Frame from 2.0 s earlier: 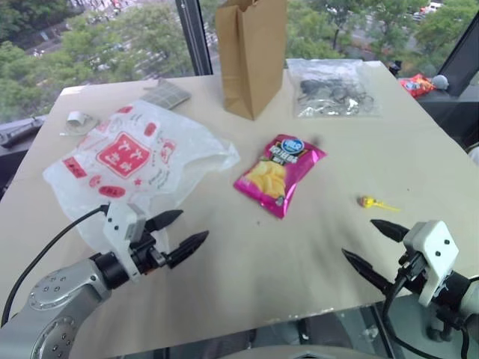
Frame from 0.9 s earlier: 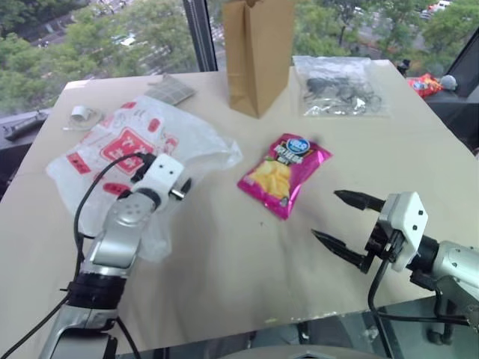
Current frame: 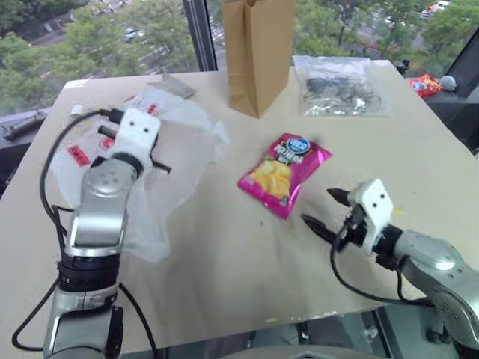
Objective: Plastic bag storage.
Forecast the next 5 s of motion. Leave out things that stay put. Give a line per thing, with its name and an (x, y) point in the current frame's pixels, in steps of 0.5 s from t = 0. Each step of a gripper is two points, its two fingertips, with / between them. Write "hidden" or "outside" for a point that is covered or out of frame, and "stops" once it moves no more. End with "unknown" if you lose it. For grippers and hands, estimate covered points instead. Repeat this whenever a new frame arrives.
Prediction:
white plastic bag with red print: (142, 165) (143, 164) (145, 164) (147, 165) (147, 165) (147, 166) (153, 165) (172, 163) (180, 173) (199, 178) (211, 181)
pink bag of chips: (283, 175) (276, 173) (270, 172) (269, 172) (265, 171) (260, 169) (259, 180) (229, 188) (227, 159) (210, 169) (200, 175)
yellow lollipop: (380, 205) hidden hidden hidden (368, 198) (365, 197) (368, 197) hidden hidden hidden (363, 195)
left gripper: (147, 132)/(153, 135) (158, 123)/(164, 125) (163, 124)/(169, 127) (165, 126)/(171, 129) (165, 127)/(171, 130) (164, 130)/(169, 133) (170, 126)/(175, 128) (193, 124)/(196, 126) (215, 144)/(218, 146) (226, 136)/(229, 138) (232, 129)/(235, 131)
right gripper: (301, 215)/(326, 190) (286, 182)/(304, 178) (286, 177)/(294, 181) (277, 180)/(287, 185) (269, 187)/(275, 191) (259, 188)/(263, 191) (264, 198)/(268, 200) (244, 206)/(248, 207) (236, 176)/(240, 178) (218, 183)/(221, 185) (213, 184)/(223, 176)

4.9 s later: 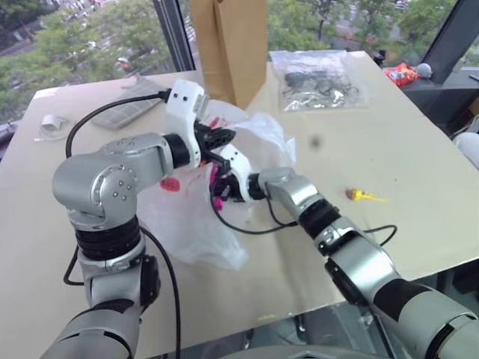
white plastic bag with red print: (211, 182) (213, 179) (223, 178) (221, 177) (217, 174) (213, 174) (210, 174) (210, 174) (206, 172) (205, 171) (212, 166)
pink bag of chips: (200, 176) (201, 170) (209, 170) (207, 169) (204, 166) (202, 166) (201, 167) (202, 168) (198, 169) (198, 170) (203, 172)
yellow lollipop: (363, 195) hidden (373, 199) (370, 198) (308, 172) (271, 162) (234, 151) (238, 156) (241, 159) (244, 161) (248, 161)
left gripper: (233, 131)/(236, 133) (231, 122)/(234, 124) (242, 125)/(245, 127) (239, 123)/(242, 125) (232, 116)/(235, 118) (231, 116)/(234, 118) (229, 115)/(232, 117) (213, 141)/(232, 158) (224, 222)/(239, 246) (248, 235)/(266, 254) (265, 217)/(271, 222)
right gripper: (204, 188)/(212, 185) (249, 168)/(267, 142) (364, 204)/(387, 190) (362, 200)/(366, 197) (303, 178)/(306, 175) (273, 166)/(286, 150) (242, 153)/(266, 125) (269, 146)/(290, 124) (285, 135)/(292, 129) (287, 133)/(291, 130) (292, 131)/(295, 128)

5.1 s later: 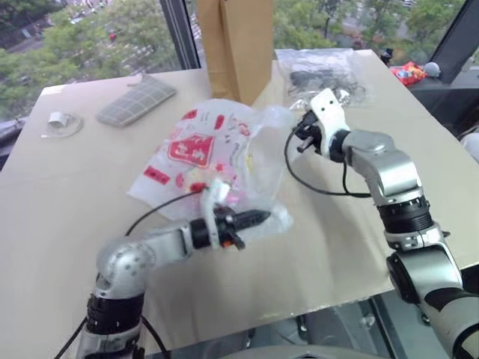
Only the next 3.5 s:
white plastic bag with red print: (213, 165) (275, 135) (313, 133) (309, 112) (316, 106) (322, 90) (293, 69) (292, 157)
pink bag of chips: (204, 172) (254, 157) (296, 147) (292, 143) (294, 138) (296, 122) (275, 104) (282, 156)
left gripper: (268, 212)/(271, 215) (216, 70)/(219, 73) (251, 174)/(268, 185) (284, 195)/(300, 196) (302, 167)/(311, 163) (277, 105)/(280, 108) (220, 36)/(224, 40) (242, 156)/(246, 157)
right gripper: (293, 131)/(296, 128) (345, 23)/(348, 19) (342, 42)/(345, 37) (338, 0)/(342, 0) (338, 5)/(341, 4) (355, 17)/(358, 13) (410, 0)/(415, 0) (342, 175)/(356, 166)

